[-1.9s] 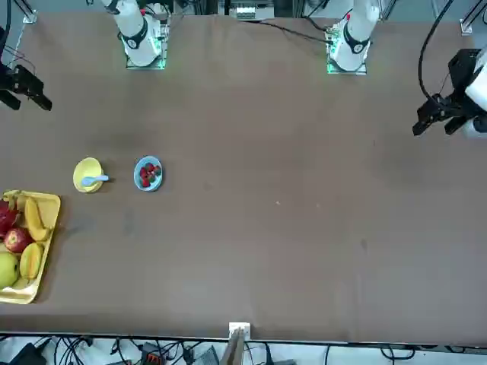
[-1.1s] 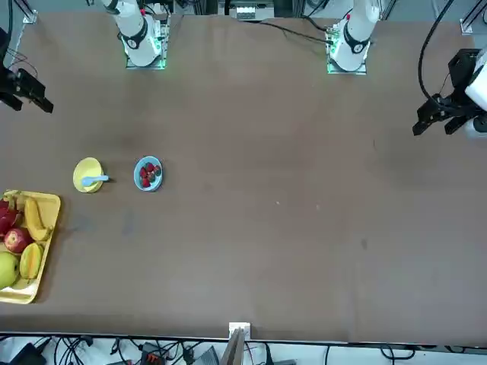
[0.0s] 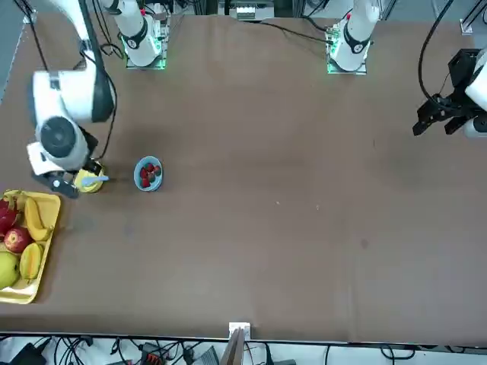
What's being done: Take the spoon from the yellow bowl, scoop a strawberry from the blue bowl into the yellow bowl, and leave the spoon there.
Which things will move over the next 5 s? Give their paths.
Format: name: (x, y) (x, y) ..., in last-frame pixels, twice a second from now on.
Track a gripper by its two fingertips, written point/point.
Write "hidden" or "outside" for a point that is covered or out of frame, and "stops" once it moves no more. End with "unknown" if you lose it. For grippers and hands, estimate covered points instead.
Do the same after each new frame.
left gripper: (100, 172)/(81, 174) (104, 172)/(94, 184) (90, 167)/(89, 182) (94, 169)/(95, 183) (96, 170)/(96, 183) (95, 170)/(96, 183) (96, 171)/(97, 183) (97, 171)/(99, 182) (98, 172)/(99, 182) stops

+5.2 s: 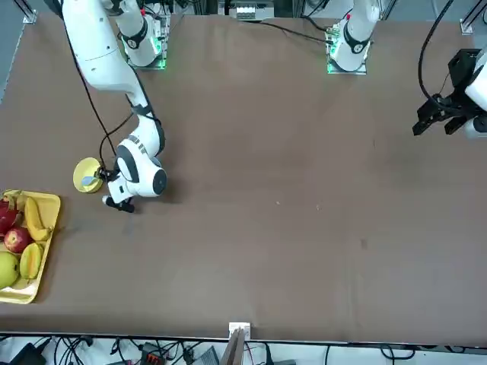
light blue spoon: (93, 179) (92, 178) (89, 176) (85, 175) (83, 174) hidden hidden hidden hidden hidden hidden
left gripper: (97, 176)/(99, 179) (93, 173)/(95, 177) (89, 170)/(91, 174) (85, 170)/(87, 174) (82, 168)/(84, 172) (88, 160)/(90, 164) (105, 155)/(108, 158) (129, 156)/(132, 159) (146, 160)/(149, 163) (151, 165)/(154, 168) (153, 171)/(156, 174)

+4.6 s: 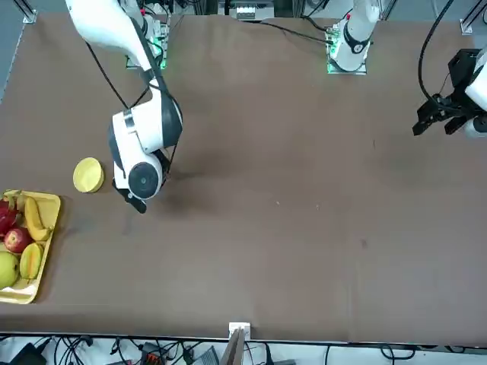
left gripper: (152, 167)/(155, 170) (154, 172)/(157, 175) (154, 176)/(157, 179) (153, 179)/(156, 182) (152, 179)/(155, 182) (151, 179)/(154, 182) (151, 178)/(154, 181) stops

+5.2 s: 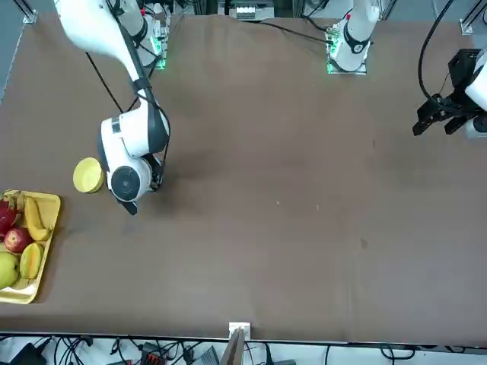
left gripper: (152, 174)/(155, 177) (151, 170)/(154, 173) (150, 166)/(153, 169) (150, 163)/(153, 166) (149, 161)/(152, 164) (148, 159)/(151, 162) (150, 157)/(153, 160) (152, 157)/(155, 160) (153, 157)/(156, 160) stops

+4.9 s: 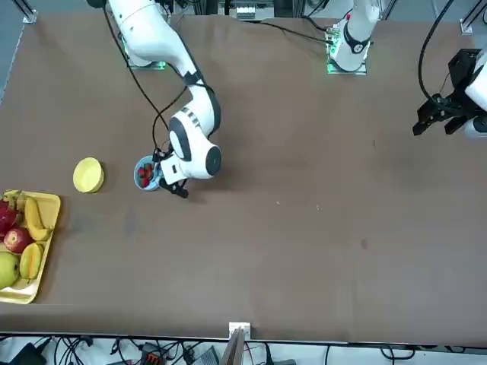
light blue spoon: (156, 172) (156, 172) (155, 171) (154, 170) (153, 168) (153, 167) (152, 166) (152, 164) (148, 161) (136, 159) (113, 158)
red strawberry with green top: (149, 176) (150, 176) (149, 175) (148, 174) (148, 173) (148, 171) (148, 169) (148, 167) (144, 165) (132, 162) (109, 161)
left gripper: (155, 158)/(158, 161) (156, 158)/(159, 160) (155, 156)/(159, 158) (155, 155)/(159, 157) (155, 155)/(158, 157) (155, 154)/(159, 156) (155, 152)/(159, 155) (155, 151)/(158, 153) (150, 149)/(154, 151) (139, 148)/(143, 151) (115, 148)/(119, 151)

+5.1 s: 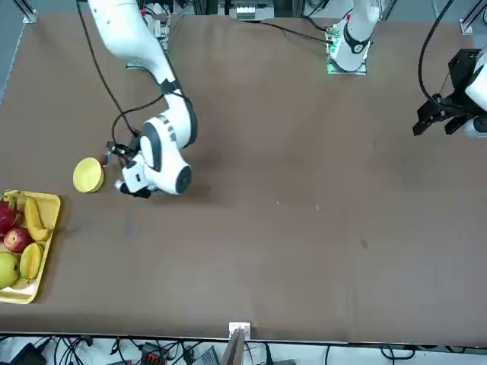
light blue spoon: (107, 157) (94, 158) hidden hidden hidden hidden hidden hidden hidden (88, 177) (89, 178)
red strawberry with green top: (103, 160) (91, 161) hidden hidden hidden hidden hidden hidden hidden hidden hidden
left gripper: (108, 148)/(112, 151) (93, 151)/(97, 154) (87, 156)/(91, 158) (81, 161)/(84, 163) (78, 165)/(81, 167) (78, 167)/(81, 170) (79, 168)/(82, 171) (81, 170)/(84, 173) (85, 173)/(88, 176) (88, 175)/(91, 178) (90, 176)/(93, 180)

